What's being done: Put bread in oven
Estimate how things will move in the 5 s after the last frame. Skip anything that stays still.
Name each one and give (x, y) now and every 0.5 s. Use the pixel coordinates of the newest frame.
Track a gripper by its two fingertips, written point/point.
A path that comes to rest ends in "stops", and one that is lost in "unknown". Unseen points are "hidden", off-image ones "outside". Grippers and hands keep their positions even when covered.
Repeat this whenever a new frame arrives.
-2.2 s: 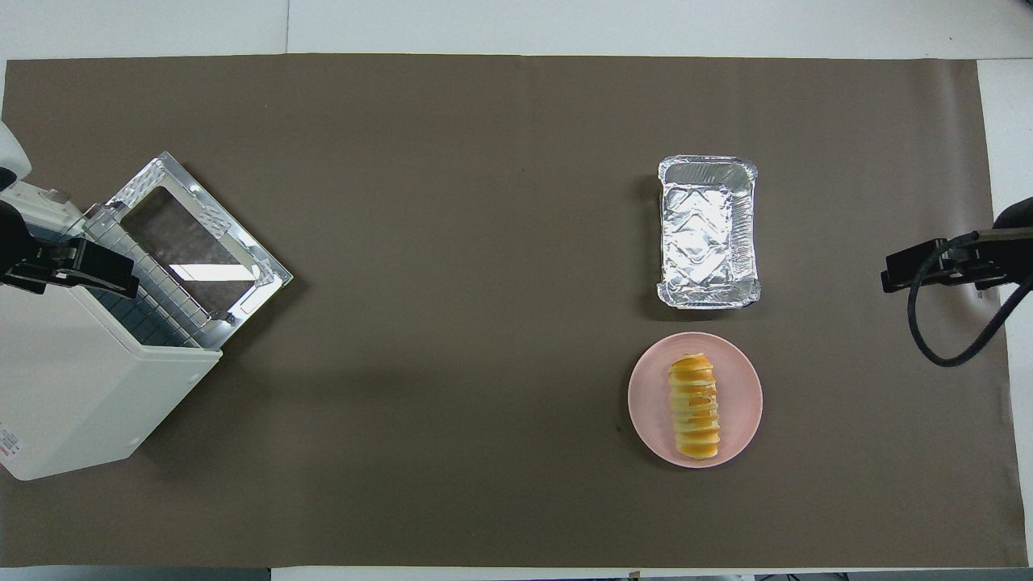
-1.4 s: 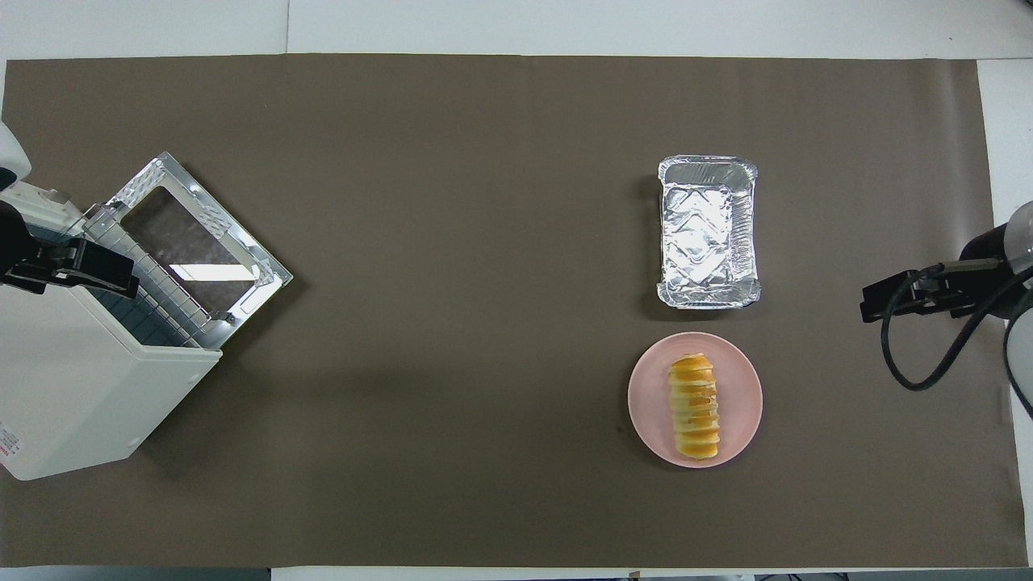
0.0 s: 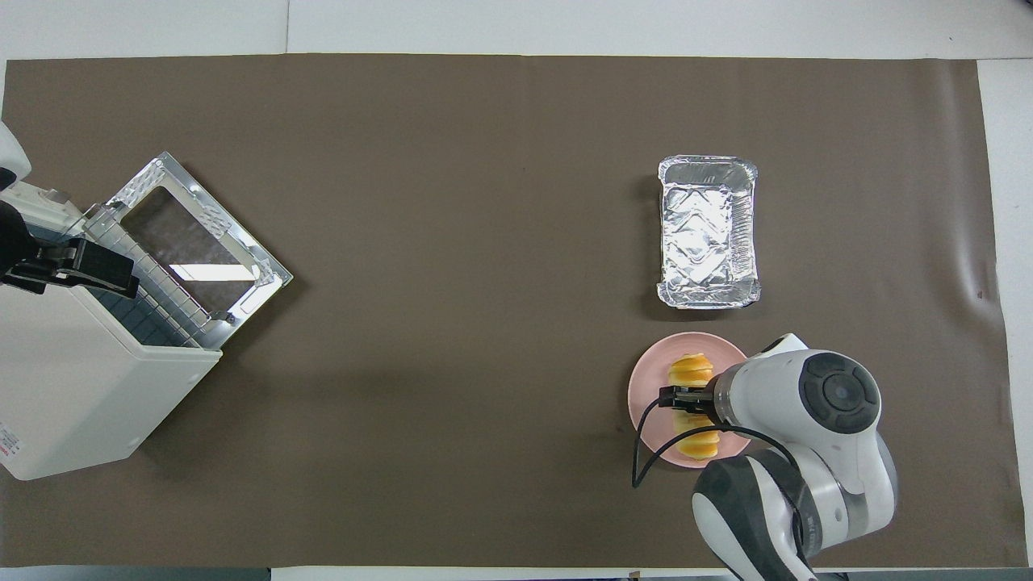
yellow ridged bread roll: (694, 405) (696, 401) (717, 364) (745, 273) (708, 242) (697, 245) (696, 247) (696, 247) (701, 247) (670, 242) (583, 229)
aluminium foil tray: (707, 232) (707, 232) (707, 232) (707, 232) (707, 232) (707, 233) (707, 234) (707, 234) (711, 235) (675, 230) (581, 217)
robot's right gripper: (727, 408)/(672, 401) (700, 404)/(688, 402) (717, 362)/(710, 361) (764, 252)/(758, 251) (706, 240)/(700, 240) (701, 242)/(695, 241) (739, 236)/(692, 232) (787, 243)/(732, 236) (767, 259)/(744, 257) (747, 235)/(746, 235) (633, 233)/(632, 233)

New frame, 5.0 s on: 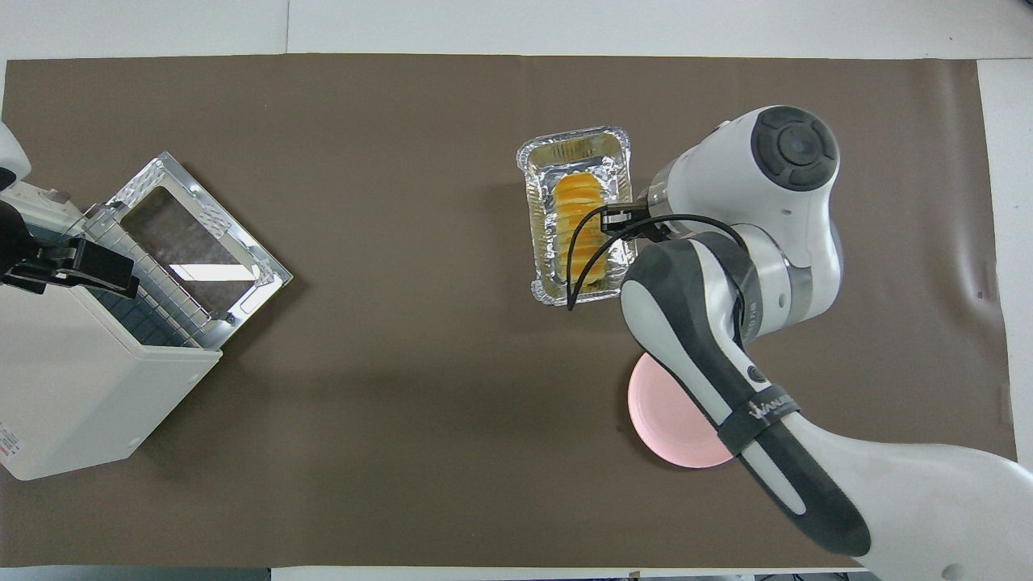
yellow ridged bread roll: (581, 229) (516, 248) (505, 252) stops
aluminium foil tray: (578, 216) (513, 237) stops
robot's left gripper: (126, 286)/(39, 283) (126, 286)/(39, 283) (126, 286)/(39, 283) (126, 286)/(39, 283) (126, 286)/(39, 283) (133, 296)/(45, 291) (309, 309)/(223, 297) (467, 294)/(389, 290) (530, 236)/(459, 241) (584, 235)/(522, 240) (580, 239)/(535, 242)
robot's right gripper: (630, 234)/(629, 234) (559, 253)/(558, 253) (563, 256)/(542, 255) (703, 233)/(635, 237) (899, 242)/(817, 242) (970, 272)/(885, 264) stops

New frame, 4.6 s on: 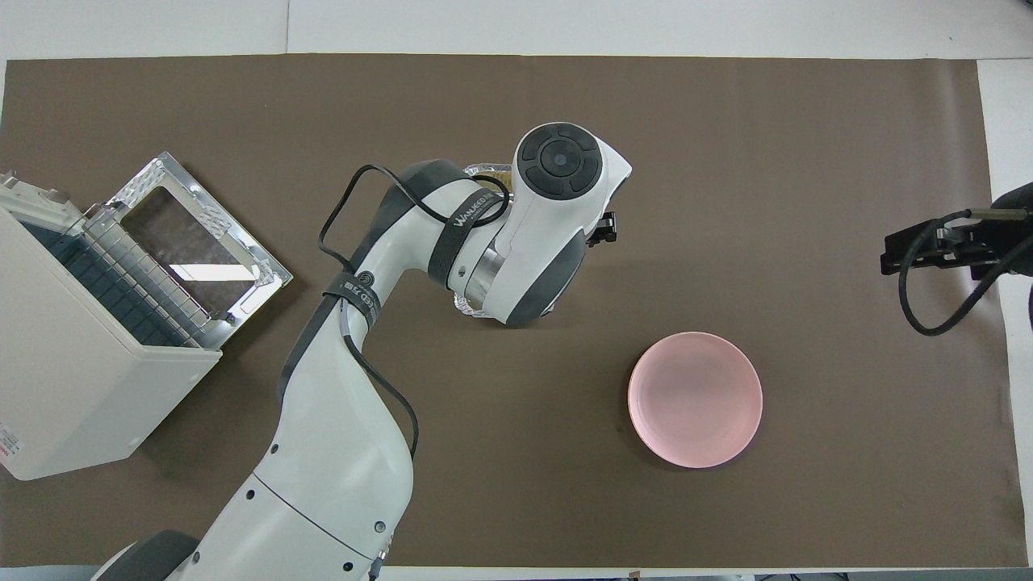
yellow ridged bread roll: (505, 252) (505, 252) (505, 252) (505, 253) (495, 255) (386, 208) (262, 197) (195, 220) (142, 248) (122, 271) (119, 283)
aluminium foil tray: (507, 240) (507, 240) (507, 240) (506, 241) (496, 243) (380, 203) (252, 191) (183, 217) (130, 247) (110, 265) (108, 273)
robot's left gripper: (586, 237)/(527, 242) (576, 239)/(535, 241) (565, 243)/(534, 244) (555, 249)/(545, 250) (528, 244)/(527, 244) (431, 176)/(430, 177) (283, 155)/(281, 155) (214, 178)/(213, 178) (167, 209)/(166, 210) (143, 233)/(142, 234) (141, 244)/(139, 245)

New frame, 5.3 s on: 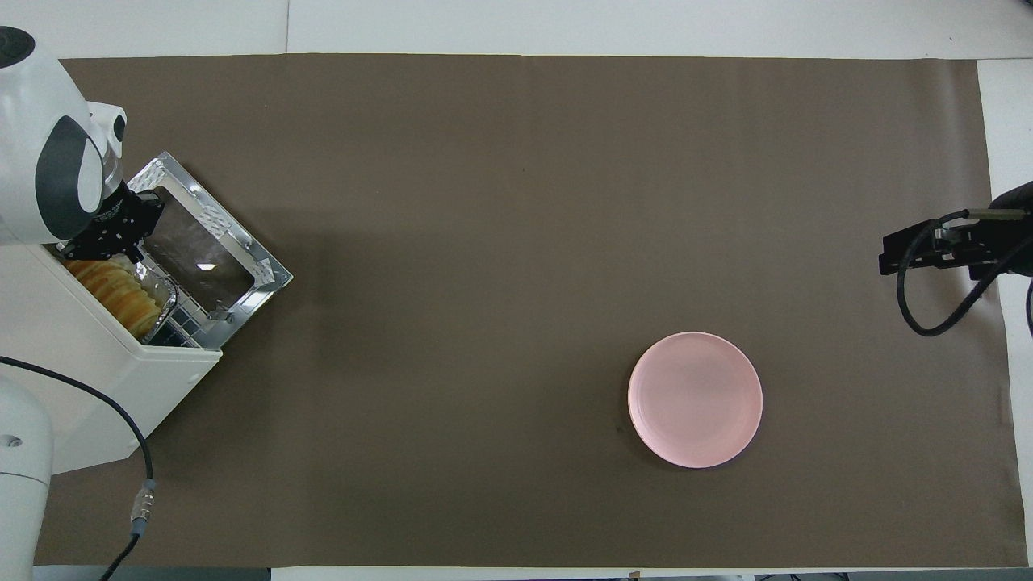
robot's left gripper: (133, 254)/(132, 254) (140, 252)/(121, 262) (151, 206)/(80, 235) (108, 208)/(19, 216) (103, 284)/(15, 274) (101, 289)/(14, 279) (101, 289)/(14, 279) (114, 279)/(29, 269) (102, 281)/(15, 272) (116, 300)/(32, 290) (119, 278)/(33, 270)

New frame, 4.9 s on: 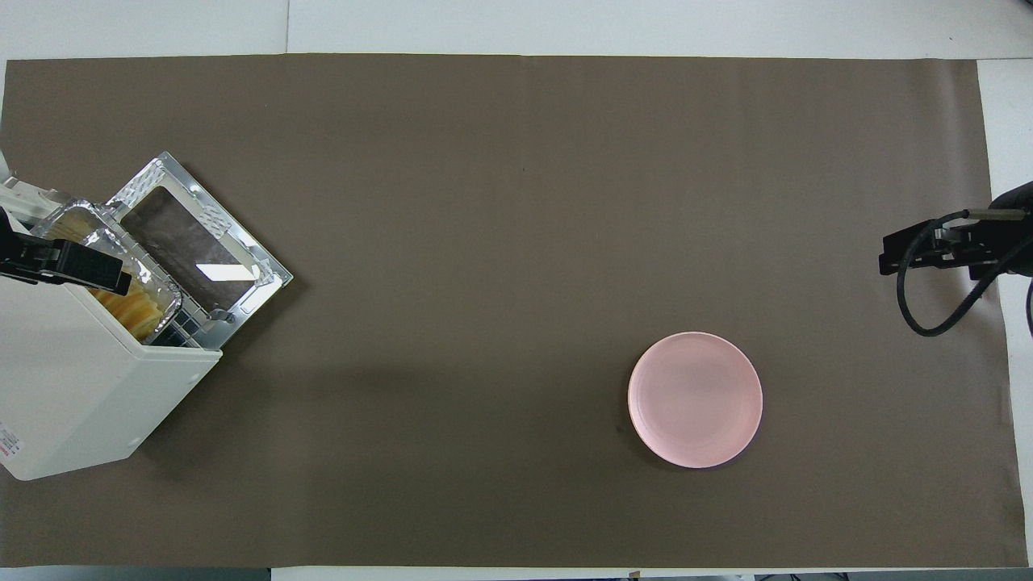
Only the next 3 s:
robot's left gripper: (118, 283)/(33, 274) (133, 272)/(46, 266) (128, 257)/(39, 259) (128, 256)/(39, 259) (127, 256)/(38, 259) stops

